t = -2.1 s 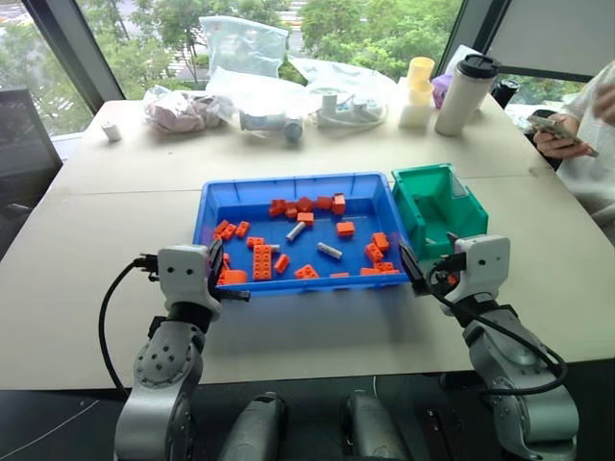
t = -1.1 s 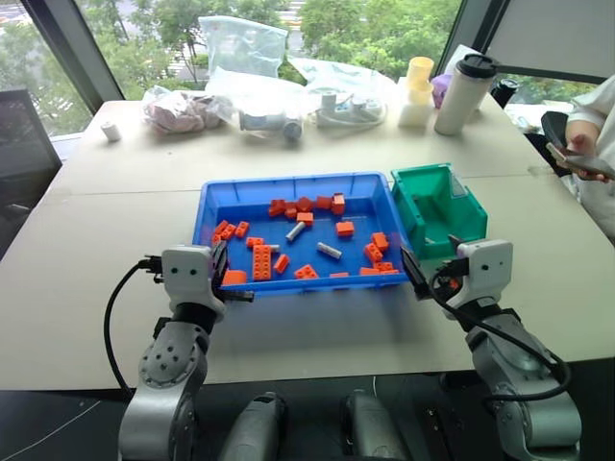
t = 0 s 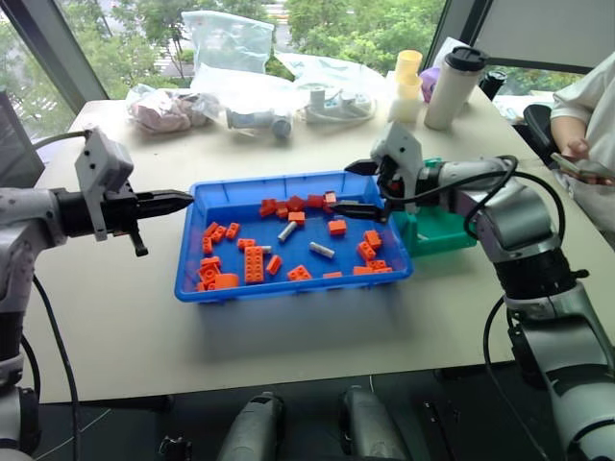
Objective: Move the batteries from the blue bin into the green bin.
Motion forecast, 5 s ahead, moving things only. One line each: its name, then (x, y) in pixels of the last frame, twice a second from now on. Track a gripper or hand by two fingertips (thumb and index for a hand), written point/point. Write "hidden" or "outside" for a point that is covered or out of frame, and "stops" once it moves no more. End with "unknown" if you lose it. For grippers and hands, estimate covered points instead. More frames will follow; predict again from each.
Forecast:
grey battery: (259, 250) (256, 250) (255, 250) (254, 250) (251, 246) (348, 216) (434, 199) hidden (410, 227) stops
small orange brick: (246, 244) (243, 244) (240, 244) (240, 244) (240, 239) (242, 226) stops
left gripper: (194, 198)/(193, 201) (207, 207)/(206, 210) (218, 214)/(217, 217) (212, 218)/(211, 221) (210, 217)/(209, 220) (218, 216)/(217, 218) (227, 214)/(226, 217) (232, 210)/(231, 214) (226, 213)/(225, 216) stops
right gripper: (328, 206)/(344, 169) (291, 228)/(304, 192) (264, 249)/(273, 213) (258, 254)/(268, 225) (254, 252)/(256, 241) (346, 219)/(350, 211) (430, 192)/(443, 184) (342, 197)/(369, 178) (277, 228)/(297, 200) (264, 244)/(274, 215) (262, 234)/(265, 217)
human hand: (572, 149)/(609, 181) (562, 147)/(603, 177) (556, 147)/(597, 173) (555, 147)/(597, 172) (555, 147)/(594, 171) (556, 147)/(595, 172) (557, 147)/(595, 171) (555, 148)/(593, 169) (551, 146)/(588, 170) stops

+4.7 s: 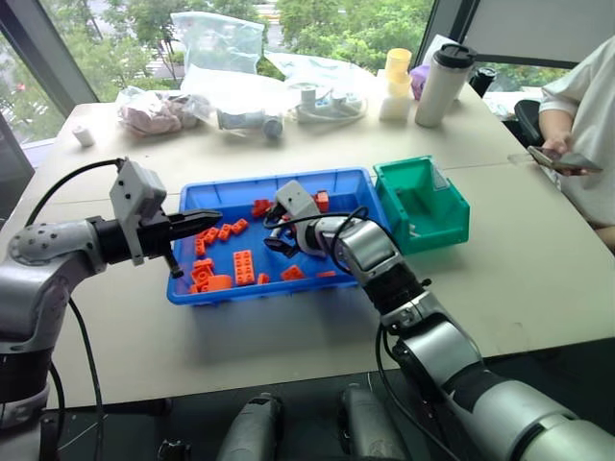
grey battery: (280, 230) hidden hidden (257, 218) (255, 217) (254, 217) hidden (250, 222) (252, 222) (270, 219) (335, 207)
left gripper: (223, 214)/(222, 217) (222, 214)/(221, 217) (217, 210)/(216, 213) (212, 206)/(211, 208) (202, 198)/(201, 200) (194, 191)/(193, 194) (195, 191)/(194, 194) (195, 192)/(194, 195) (196, 193)/(195, 196) (201, 191)/(200, 194) (210, 192)/(209, 195)
right gripper: (263, 241)/(270, 213) (261, 230)/(262, 220) (252, 221)/(255, 203) (241, 222)/(245, 195) (237, 221)/(240, 195) (231, 225)/(234, 199) (230, 238)/(232, 209) (236, 240)/(235, 212) (240, 232)/(239, 214) (262, 218)/(262, 210) (328, 209)/(329, 201)
human hand: (550, 147)/(586, 172) (552, 147)/(589, 173) (545, 145)/(583, 170) (538, 142)/(576, 167) (538, 142)/(576, 168) (538, 142)/(576, 168) (538, 142)/(576, 168) stops

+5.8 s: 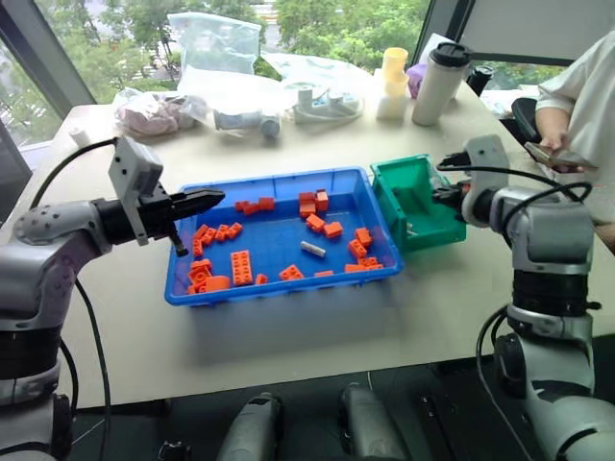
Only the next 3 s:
grey battery: (438, 188) (404, 195) hidden hidden hidden hidden (416, 214)
grey battery: (312, 249) (317, 249) (320, 250) (320, 250) (352, 231) (391, 209) (425, 213)
left gripper: (225, 193)/(224, 197) (235, 192)/(234, 195) (238, 197)/(237, 200) (235, 204)/(234, 206) (240, 211)/(239, 214) (242, 211)/(241, 214) (246, 213)/(245, 216)
right gripper: (432, 195)/(436, 186) (407, 188)/(439, 176) (332, 246)/(360, 216) (306, 265)/(326, 237) (338, 241)/(353, 221) (379, 212)/(390, 202) (399, 197)/(426, 181)
human hand: (546, 144)/(583, 169) (553, 147)/(591, 173) (557, 149)/(596, 176) stops

